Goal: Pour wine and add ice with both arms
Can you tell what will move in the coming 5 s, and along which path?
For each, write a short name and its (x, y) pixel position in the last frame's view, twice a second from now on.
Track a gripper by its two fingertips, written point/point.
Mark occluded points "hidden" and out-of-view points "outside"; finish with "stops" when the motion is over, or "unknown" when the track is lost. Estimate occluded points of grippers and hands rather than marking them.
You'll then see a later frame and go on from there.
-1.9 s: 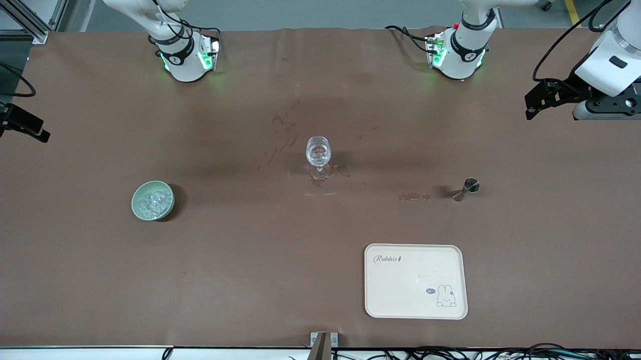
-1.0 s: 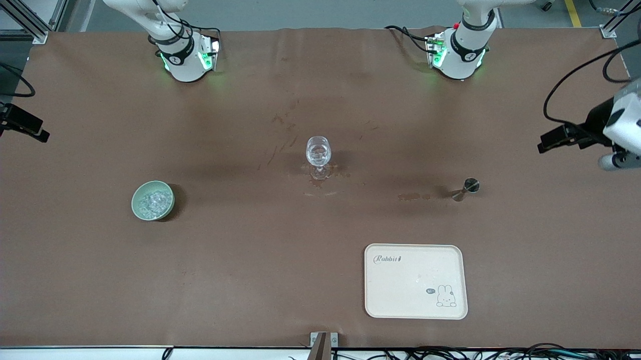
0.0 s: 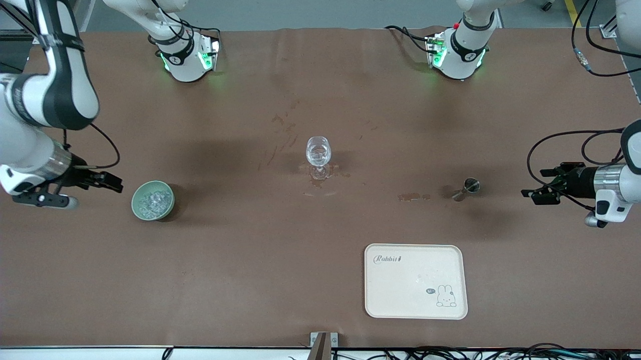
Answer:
metal jigger: (467, 189) (467, 189) (467, 189) (467, 189) (467, 189) (467, 189) (466, 189) (462, 188) (443, 182) (411, 162) (378, 141)
clear ice cube: (159, 197) (159, 197) (159, 197) (159, 197) (159, 197) (159, 197) (159, 197) (158, 197) (144, 190) (93, 170) (42, 149)
robot's left gripper: (523, 193)/(540, 174) (504, 204)/(509, 181) (488, 208)/(491, 183) (468, 205)/(472, 185) (464, 202)/(468, 185) (460, 199)/(463, 185) (459, 195)/(461, 187) (457, 192)/(459, 187) (441, 192)/(443, 186) (406, 175)/(409, 170) (377, 151)/(381, 144)
robot's right gripper: (88, 186)/(119, 189) (121, 199)/(148, 201) (134, 201)/(159, 203) (141, 200)/(159, 201) (144, 199)/(161, 200) (145, 198)/(161, 199) (148, 199)/(159, 199) (151, 198)/(158, 198) (144, 197)/(151, 198) (102, 196)/(111, 196) (30, 148)/(42, 149)

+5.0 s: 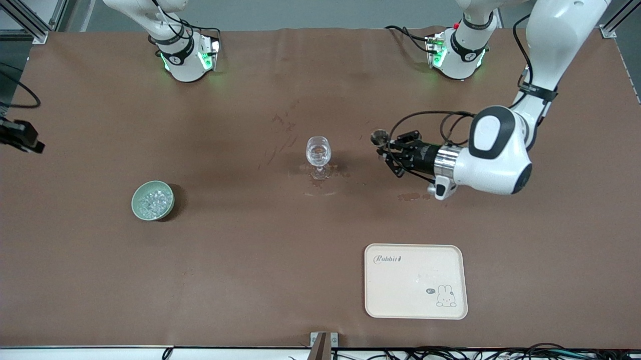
metal jigger: (379, 141) (361, 138) (343, 135) (324, 132) (324, 135) (324, 138) (323, 139) (323, 136) (359, 167) (404, 207) (449, 247)
clear ice cube: (42, 149) (41, 146) (39, 144) (38, 141) (40, 141) (41, 141) (41, 141) (41, 141) (95, 133) (165, 124) (234, 114)
robot's left gripper: (378, 151)/(381, 145) (347, 143)/(349, 136) (340, 138)/(342, 131) (337, 137)/(338, 130) (337, 140)/(337, 133) (340, 141)/(340, 134) (339, 141)/(339, 135) (341, 139)/(341, 132) (347, 150)/(348, 143) (393, 207)/(393, 200) (449, 251)/(447, 244)
robot's right gripper: (31, 148)/(42, 150) (20, 131)/(32, 133) (24, 140)/(36, 141) (26, 141)/(37, 141) (29, 141)/(40, 142) (29, 141)/(40, 142) (29, 141)/(41, 142) (29, 141)/(41, 142) (33, 139)/(44, 139) (106, 130)/(117, 131) (226, 112)/(236, 115)

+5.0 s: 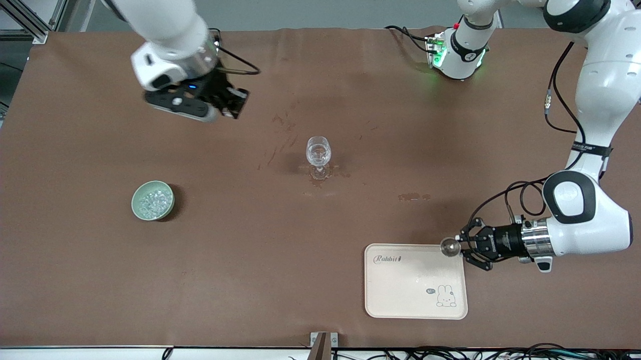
metal jigger: (449, 247) (447, 262) stops
clear ice cube: (233, 114) (288, 129) (311, 139) (317, 144) (317, 147) (318, 149) (319, 151) stops
robot's left gripper: (449, 251)/(447, 244) (445, 269)/(443, 262) (443, 270)/(440, 264) (454, 279)/(445, 257) (481, 250)/(482, 221) (468, 218)/(485, 195) (467, 200)/(492, 182) (498, 183)/(535, 176) (542, 147)/(586, 143) (548, 122)/(592, 119) (549, 118)/(594, 115)
robot's right gripper: (225, 112)/(235, 115) (282, 125)/(290, 128) (305, 129)/(313, 132) (312, 134)/(319, 137) (315, 135)/(322, 138) (313, 138)/(321, 141) (314, 139)/(321, 142) (312, 139)/(323, 143) (306, 140)/(325, 147) (229, 135)/(262, 150) (92, 140)/(134, 153)

